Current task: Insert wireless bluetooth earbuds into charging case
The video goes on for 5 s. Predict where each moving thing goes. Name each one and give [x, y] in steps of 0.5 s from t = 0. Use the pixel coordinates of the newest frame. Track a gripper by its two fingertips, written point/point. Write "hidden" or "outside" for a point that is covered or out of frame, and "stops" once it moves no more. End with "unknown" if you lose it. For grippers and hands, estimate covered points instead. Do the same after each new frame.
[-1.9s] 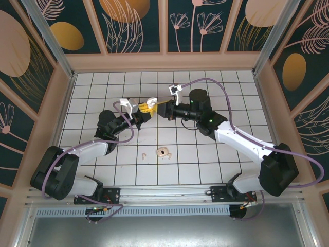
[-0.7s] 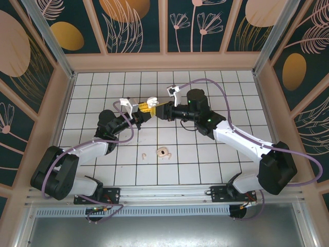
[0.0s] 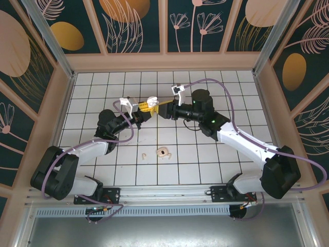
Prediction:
robot's right gripper: [155, 107]/[159, 104] [156, 105]/[159, 103] [156, 105]/[158, 104] [156, 105]/[157, 104] [154, 106]/[155, 105] [153, 107]/[154, 106] [151, 107]/[152, 106] [149, 108]/[151, 106] [151, 108]/[154, 105] [155, 106]/[157, 105] [152, 106]/[153, 106]

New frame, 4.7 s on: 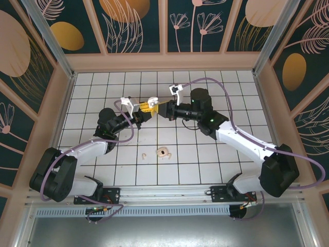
white round charging case: [153, 102] [153, 102] [154, 104] [155, 106] [156, 107] [159, 101] [162, 100] [169, 109] [177, 118] [180, 119] [181, 119]
robot's left gripper: [153, 105]/[154, 107] [153, 105]/[154, 107] [154, 106]/[155, 108] [156, 108]/[157, 110] [156, 107]/[157, 110] [158, 101]/[159, 102] [160, 104]/[161, 103] [168, 109]/[169, 108] [180, 119]/[182, 118] [181, 120]/[184, 119] [177, 121]/[184, 119]
robot's right gripper: [154, 107]/[156, 106] [150, 107]/[151, 106] [157, 103]/[160, 100] [160, 103]/[164, 99] [155, 104]/[157, 100] [174, 96]/[179, 96] [190, 93]/[196, 96] [186, 105]/[192, 108] [191, 109]/[197, 112] [194, 113]/[199, 116] [195, 116]/[201, 119]

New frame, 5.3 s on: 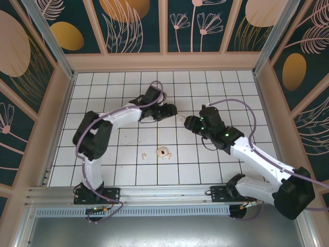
pink charging case: [162, 152] [162, 152] [162, 152] [162, 152] [162, 152] hidden hidden [148, 109] [146, 110] [148, 109] [152, 112]
robot's left gripper: [169, 115]/[176, 112] [137, 117]/[144, 112] [124, 121]/[129, 116] [123, 123]/[129, 118] [123, 122]/[128, 118] [123, 116]/[128, 113] [131, 109]/[137, 113] [143, 111]/[150, 119] [144, 108]/[150, 114] [147, 109]/[150, 111] [156, 114]/[156, 116]
robot's right gripper: [186, 121]/[194, 123] [163, 141]/[174, 138] [155, 153]/[167, 147] [155, 156]/[167, 150] [156, 155]/[166, 150] [157, 149]/[165, 146] [158, 106]/[164, 107] [146, 110]/[152, 110] [143, 113]/[148, 113] [144, 112]/[150, 112] [163, 116]/[169, 108]

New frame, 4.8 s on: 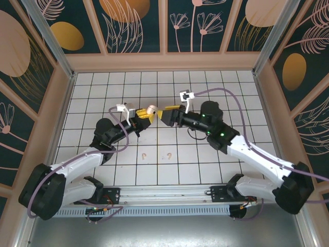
pink charging case: [151, 111] [153, 114] [156, 117] [157, 117] [158, 116] [158, 118] [158, 121] [157, 121] [156, 119] [154, 116] [150, 114]
robot's left gripper: [151, 111]/[153, 114] [156, 116]/[157, 119] [155, 118]/[155, 121] [154, 118]/[154, 122] [155, 110]/[158, 123] [155, 119]/[158, 130] [156, 119]/[158, 126] [156, 121]/[157, 124] [156, 121]/[157, 124] [152, 118]/[153, 120] [145, 116]/[147, 117]
robot's right gripper: [158, 113]/[164, 108] [165, 122]/[168, 111] [161, 124]/[161, 116] [159, 121]/[159, 118] [162, 118]/[162, 115] [163, 118]/[163, 116] [162, 121]/[162, 118] [162, 122]/[162, 113] [165, 110]/[167, 101] [172, 110]/[178, 106] [170, 146]/[177, 147]

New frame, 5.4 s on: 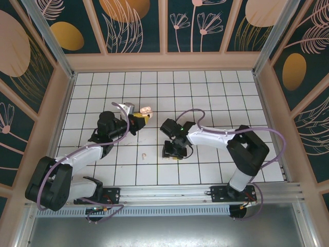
pink charging case: [147, 113] [145, 112] [144, 112] [144, 112] [145, 113] [147, 117] [152, 120] stops
pink earbud: [169, 155] [169, 155] [169, 155] [170, 155] [170, 154] [171, 153] hidden hidden hidden hidden [153, 123]
robot's left gripper: [145, 115]/[147, 116] [143, 114]/[145, 115] [143, 114]/[145, 115] [143, 115]/[145, 116] [143, 115]/[145, 116] [144, 120]/[145, 121] [152, 123]/[153, 125] stops
robot's right gripper: [165, 157]/[172, 158] [162, 154]/[169, 154] [163, 152]/[170, 152] [165, 154]/[170, 153] [166, 154]/[170, 153] [166, 147]/[169, 147] [165, 119]/[168, 119] [161, 112]/[163, 111] [156, 116]/[159, 115] [157, 116]/[159, 115] [156, 120]/[159, 119]

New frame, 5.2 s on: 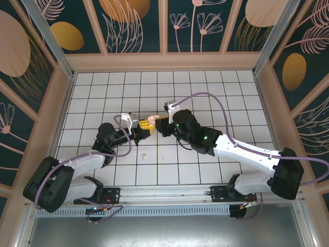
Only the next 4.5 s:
pink charging case: [154, 121] [149, 115] [138, 111] [123, 109] [119, 111] [118, 111] [117, 110] [118, 111] [124, 113] [140, 117]
pink earbud: [153, 123] [149, 116] [140, 111] [124, 110] [120, 111] [119, 111] [118, 111] [119, 112] [125, 113] [141, 118]
robot's left gripper: [153, 123]/[154, 125] [151, 119]/[152, 121] [138, 112]/[140, 112] [123, 112]/[125, 112] [119, 114]/[121, 114] [119, 114]/[120, 114] [117, 113]/[119, 113] [117, 114]/[119, 114] [124, 116]/[125, 116] [140, 119]/[141, 121]
robot's right gripper: [155, 120]/[159, 119] [154, 121]/[162, 117] [150, 126]/[158, 123] [142, 142]/[149, 140] [141, 154]/[148, 152] [141, 156]/[147, 155] [140, 156]/[145, 154] [140, 154]/[143, 153] [148, 138]/[151, 138] [155, 117]/[158, 116]

